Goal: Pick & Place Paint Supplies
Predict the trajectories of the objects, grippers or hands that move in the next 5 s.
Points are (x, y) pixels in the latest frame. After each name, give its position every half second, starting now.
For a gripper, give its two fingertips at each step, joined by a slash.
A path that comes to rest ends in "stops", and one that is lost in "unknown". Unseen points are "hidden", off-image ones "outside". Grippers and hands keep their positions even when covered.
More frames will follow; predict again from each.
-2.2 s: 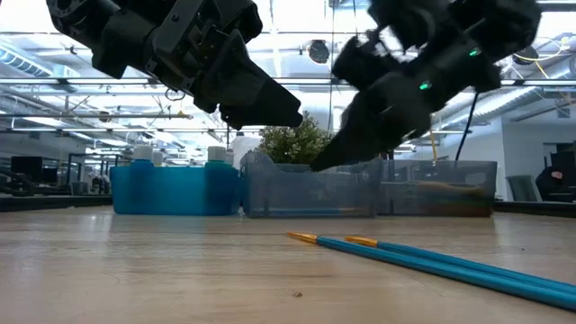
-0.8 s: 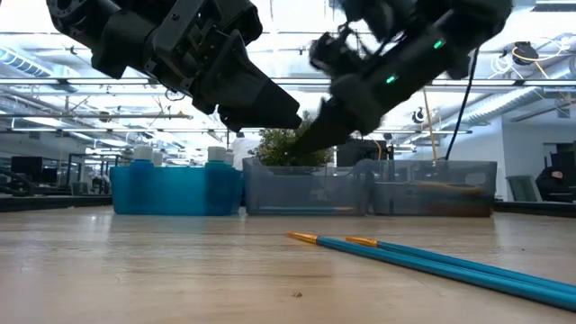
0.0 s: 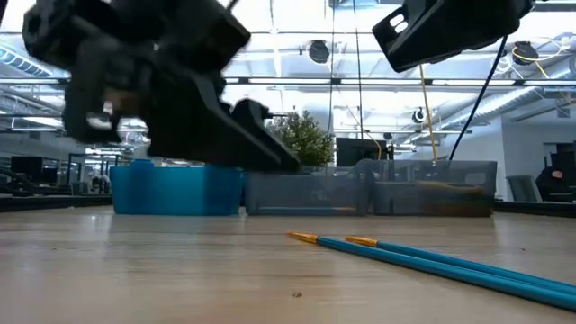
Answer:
blue paintbrush with orange bristles: (441, 268) (441, 268) (441, 266) (427, 250) (368, 207) (351, 186) (345, 174) (342, 173) (334, 163) (312, 116) (311, 129)
blue paintbrush with orange bristles: (470, 265) (470, 265) (469, 265) (473, 259) (496, 248) (522, 240) (544, 234) (549, 232) stops
robot's left gripper: (293, 153)/(272, 151) (294, 231)/(279, 235) (288, 250)/(270, 259) (254, 277)/(253, 277) (260, 215)/(260, 215) (261, 158)/(261, 158) (265, 154)/(265, 154) (266, 153)/(266, 153) (290, 95)/(291, 92) (267, 27)/(267, 1) (268, 29)/(267, 2)
robot's right gripper: (397, 55)/(397, 56) (396, 56)/(396, 56) (396, 56)/(396, 56) (396, 56)/(396, 56) (397, 59)/(396, 60) (369, 74)/(363, 78) (351, 169)/(344, 169) (351, 179)/(349, 180) (352, 181)/(352, 181) (316, 112)/(316, 113) (317, 136)/(317, 136)

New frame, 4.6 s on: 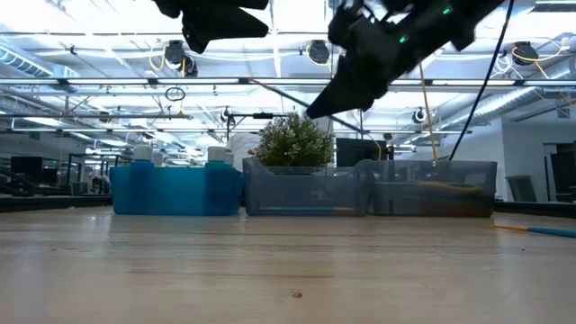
blue paintbrush with orange bristles: (308, 106) (312, 135) (310, 182) (308, 210) stops
robot's right gripper: (315, 113)/(315, 113) (319, 139)/(319, 139) (325, 149)/(325, 149) (319, 137)/(321, 138) outside (461, 31)/(438, 58) (492, 178)/(489, 183) (495, 224)/(492, 223) (495, 229)/(495, 228) (487, 221)/(487, 221) (452, 175)/(452, 175)

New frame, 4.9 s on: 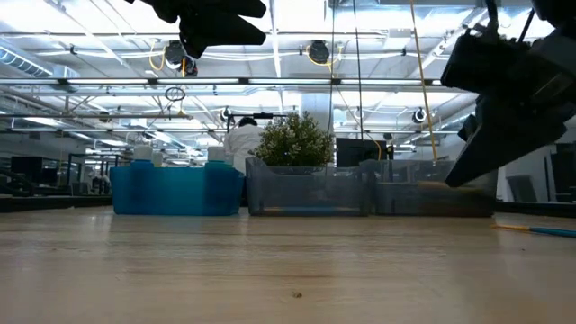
blue paintbrush with orange bristles: (554, 231) (554, 231) (554, 231) (554, 231) (550, 230) (541, 226) (489, 198) (382, 131) (316, 103) (328, 152) (316, 197)
robot's right gripper: (454, 179)/(454, 179) (475, 138)/(469, 150) (506, 170)/(505, 170) (500, 209)/(500, 209) (498, 222)/(498, 222) (493, 227)/(493, 227) (424, 181)/(424, 181) (323, 56)/(323, 56) (305, 31)/(305, 31) (313, 118)/(313, 118) (311, 125)/(313, 125)

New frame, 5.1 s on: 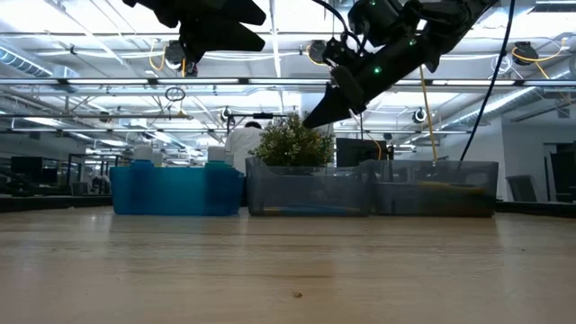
robot's left gripper: (264, 44)/(265, 19) (250, 19)/outside outside (156, 36)/(141, 20) (136, 64)/(118, 47) (134, 70)/(115, 53) stops
robot's right gripper: (310, 124)/(313, 124) (319, 69)/(323, 76) (407, 39)/(406, 47) (441, 45)/(439, 54) (443, 66)/(441, 75) (442, 89)/(439, 97) (442, 99)/(439, 104) (442, 103)/(438, 104) stops

